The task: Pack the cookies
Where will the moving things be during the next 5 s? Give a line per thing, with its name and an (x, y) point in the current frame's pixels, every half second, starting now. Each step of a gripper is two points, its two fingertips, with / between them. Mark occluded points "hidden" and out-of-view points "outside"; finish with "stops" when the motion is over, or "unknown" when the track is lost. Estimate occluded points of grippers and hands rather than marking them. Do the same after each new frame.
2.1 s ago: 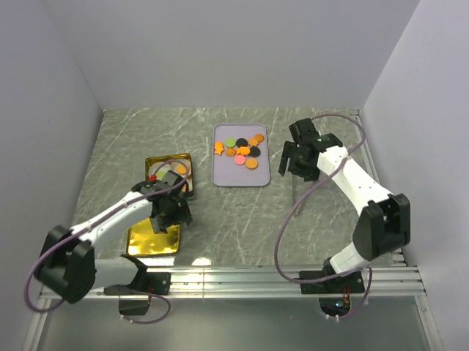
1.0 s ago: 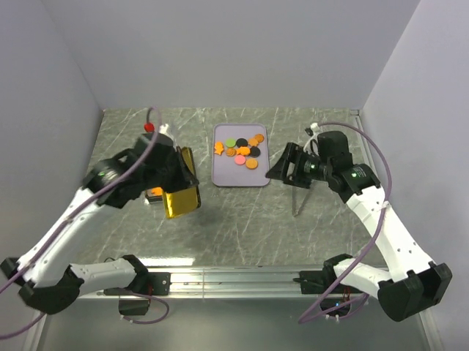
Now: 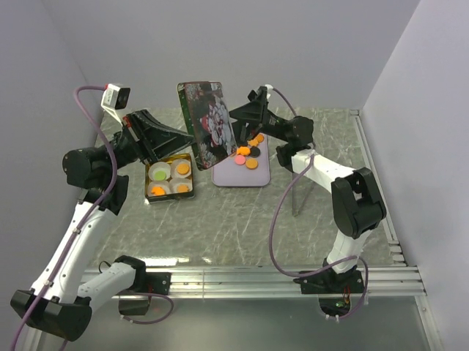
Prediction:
Christmas tin lid with gold underside: (207, 125) (204, 121) (207, 121) (203, 138) (199, 145) (173, 160) (160, 161) (157, 171) (163, 175) (176, 169) (182, 168)
square gold tin with cookies: (169, 178) (169, 178) (169, 178) (169, 178) (169, 178) (169, 178) (169, 178) (170, 178) (178, 181) (183, 182) (185, 182)
robot's left gripper: (194, 137)/(194, 137) (190, 134)/(190, 134) (183, 133)/(183, 133) (156, 135)/(167, 123) (127, 174)/(148, 158) (129, 180)/(152, 166) (126, 179)/(145, 166) (136, 184)/(153, 171) (141, 190)/(155, 177) (142, 183)/(156, 170) (156, 176)/(169, 166)
robot's right gripper: (228, 114)/(219, 128) (230, 104)/(218, 117) (218, 114)/(216, 116) (215, 130)/(214, 131) (201, 135)/(202, 137) (168, 154)/(169, 155) (160, 153)/(161, 155) (156, 163)/(157, 164) (165, 169)/(167, 170) (178, 160)/(179, 161) (185, 161)/(186, 163)

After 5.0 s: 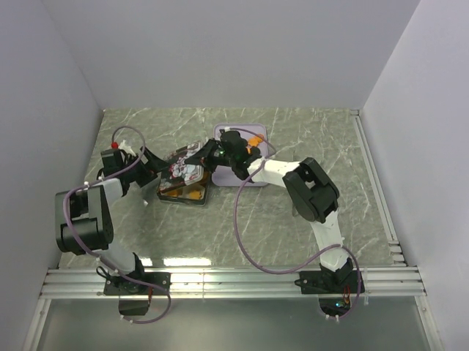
Christmas tin lid with gold underside: (182, 168) (182, 178) (186, 179) (191, 180) (195, 181) stops
square gold tin with cookies: (185, 182) (186, 183) (190, 183) (193, 184) stops
robot's left gripper: (157, 176)/(169, 165) (166, 179)/(178, 169) (168, 177)/(182, 168) (174, 176)/(189, 168) (176, 171)/(194, 163) (177, 172)/(195, 163) (178, 168)/(197, 159) (178, 167)/(197, 159) (177, 168)/(196, 159) (164, 167)/(186, 157) (141, 154)/(163, 141)
robot's right gripper: (185, 162)/(186, 163) (189, 178)/(195, 183) (204, 179)/(216, 184) (221, 175)/(233, 180) (214, 180)/(225, 184) (213, 179)/(221, 182) (208, 175)/(214, 177) (203, 176)/(206, 177) (206, 181)/(208, 182) (209, 181)/(212, 182) (224, 143)/(232, 149)

